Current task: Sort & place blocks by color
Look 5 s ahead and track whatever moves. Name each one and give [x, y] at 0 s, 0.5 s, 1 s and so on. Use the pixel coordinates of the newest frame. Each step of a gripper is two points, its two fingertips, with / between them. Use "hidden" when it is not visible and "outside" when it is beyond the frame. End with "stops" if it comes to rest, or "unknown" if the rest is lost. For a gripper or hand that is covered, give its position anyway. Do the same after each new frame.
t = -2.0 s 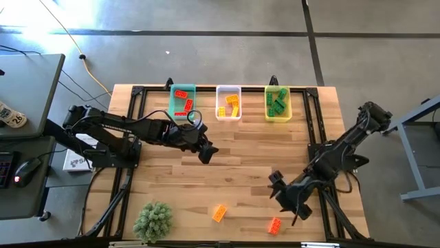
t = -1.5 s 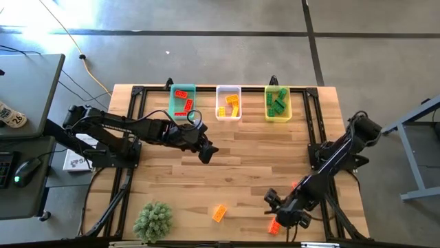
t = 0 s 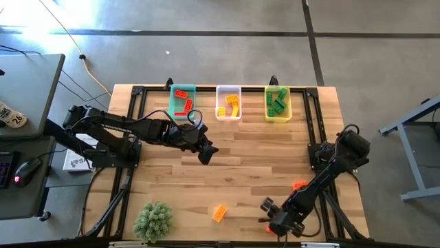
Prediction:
red block: [273, 226] [255, 207] [238, 188] [226, 166] [224, 139] [222, 123] [223, 123] [222, 124] [219, 123] [216, 120] [212, 115]
robot's left gripper: [213, 144]/[218, 150] [213, 147]/[217, 154] [214, 152]/[215, 162] [216, 141]/[216, 152] [215, 126]/[216, 136] [214, 121]/[216, 131] [215, 122]/[217, 132] [215, 122]/[217, 132] [214, 118]/[216, 128] [216, 119]/[217, 125] [210, 114]/[211, 119]
robot's right gripper: [278, 225]/[272, 220] [272, 222]/[269, 217] [243, 201]/[242, 195] [231, 170]/[231, 164] [230, 142]/[230, 137] [226, 124]/[226, 119] [229, 125]/[228, 120] [226, 127]/[225, 122] [223, 126]/[222, 121] [222, 125]/[222, 119] [222, 121]/[221, 110]

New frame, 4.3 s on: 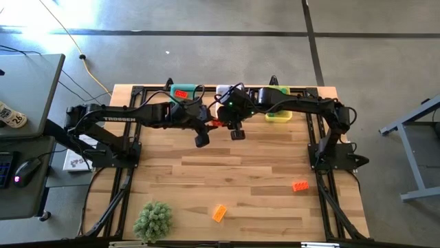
red block: [218, 123] [214, 117] [200, 108] [185, 99] [180, 97] [178, 97] [177, 97] hidden hidden [177, 97] [177, 97]
robot's left gripper: [216, 120]/[217, 125] [216, 117]/[217, 122] [197, 105]/[200, 110] [179, 98]/[182, 102] [171, 98]/[174, 102] [171, 97]/[175, 102] [175, 97]/[180, 103] [186, 100]/[189, 107] [191, 109]/[194, 116] [193, 116]/[197, 123] [194, 117]/[198, 124]
robot's right gripper: [222, 126]/[222, 121] [222, 123]/[221, 114] [219, 119]/[219, 107] [215, 118]/[220, 107] [212, 129]/[218, 121] [218, 148]/[225, 139] [237, 162]/[244, 153] [261, 181]/[266, 170] [286, 188]/[287, 176] [304, 189]/[301, 177] [308, 188]/[305, 177]

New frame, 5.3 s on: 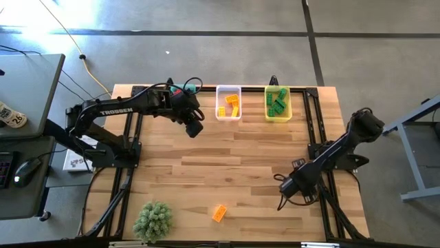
red block: hidden hidden hidden hidden [249, 163] [240, 147] [232, 133] [231, 124] [231, 116] [230, 111] [228, 110]
robot's left gripper: [194, 117]/[199, 123] [197, 115]/[202, 121] [202, 113]/[206, 119] [205, 119]/[207, 127] [206, 117]/[206, 127] [212, 115]/[211, 127] [217, 118]/[216, 129] [220, 108]/[222, 121] [226, 107]/[226, 120] [228, 106]/[228, 119] [231, 105]/[231, 118]
robot's right gripper: [307, 189]/[303, 178] [305, 191]/[303, 180] [304, 192]/[304, 188] [276, 194]/[278, 189] [252, 171]/[255, 167] [240, 154]/[242, 150] [230, 138]/[231, 134] [229, 120]/[230, 115] [232, 118]/[232, 113] [230, 120]/[230, 114] [228, 118]/[228, 113]

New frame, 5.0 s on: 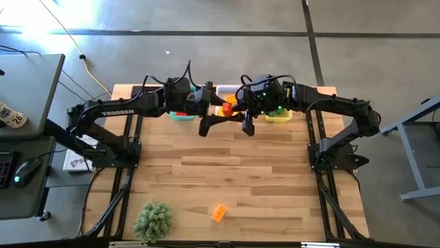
red block: [228, 110] [228, 111] [225, 108] [207, 99] [190, 95] [185, 98] [184, 104] stops
robot's left gripper: [231, 105]/[231, 118] [233, 110]/[233, 116] [231, 105]/[232, 111] [206, 96]/[209, 100] [188, 94]/[191, 98] [182, 95]/[187, 99] [182, 96]/[189, 101] [187, 100]/[194, 104] [193, 116]/[199, 122] [194, 145]/[197, 154] [194, 150]/[195, 160]
robot's right gripper: [228, 118]/[228, 113] [228, 119]/[229, 114] [230, 119]/[231, 108] [237, 118]/[239, 105] [237, 116]/[239, 103] [235, 114]/[239, 102] [235, 114]/[238, 103] [234, 123]/[236, 111] [235, 151]/[232, 138] [227, 190]/[222, 175] [224, 209]/[217, 196]

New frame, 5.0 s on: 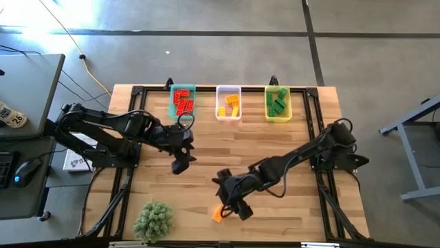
yellow block: [219, 213] [219, 213] [219, 213] [219, 213] hidden hidden hidden hidden [229, 99] [229, 101] [228, 102]
robot's left gripper: [194, 150]/[195, 160] [194, 148]/[196, 158] [194, 148]/[196, 158] [194, 146]/[197, 156] [194, 146]/[196, 157] [194, 145]/[196, 155] [191, 133]/[193, 143] [187, 114]/[190, 124] [183, 101]/[189, 109] [177, 108]/[183, 116] [170, 121]/[174, 128]
robot's right gripper: [224, 209]/[217, 196] [224, 214]/[215, 204] [224, 219]/[215, 209] [223, 219]/[217, 210] [220, 216]/[218, 211] [220, 198]/[220, 193] [219, 156]/[220, 151] [229, 109]/[231, 105] [229, 101]/[232, 97] [225, 101]/[231, 93] [212, 93]/[219, 84]

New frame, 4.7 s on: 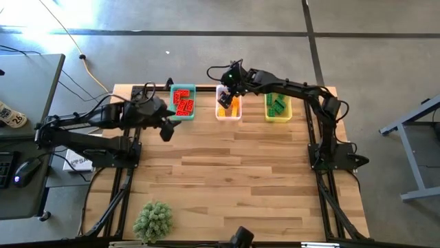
robot's left gripper: [176, 113]/[181, 121] [168, 123]/[171, 131] [169, 131]/[170, 139] [175, 138]/[174, 146] stops
robot's right gripper: [221, 97]/[227, 89] [207, 92]/[215, 84] [199, 106]/[205, 96] [198, 125]/[203, 114] [218, 121]/[224, 108] [248, 116]/[253, 103] [265, 127]/[269, 115] [271, 139]/[272, 128] [274, 142]/[275, 131] [277, 138]/[279, 128] [276, 135]/[280, 126]

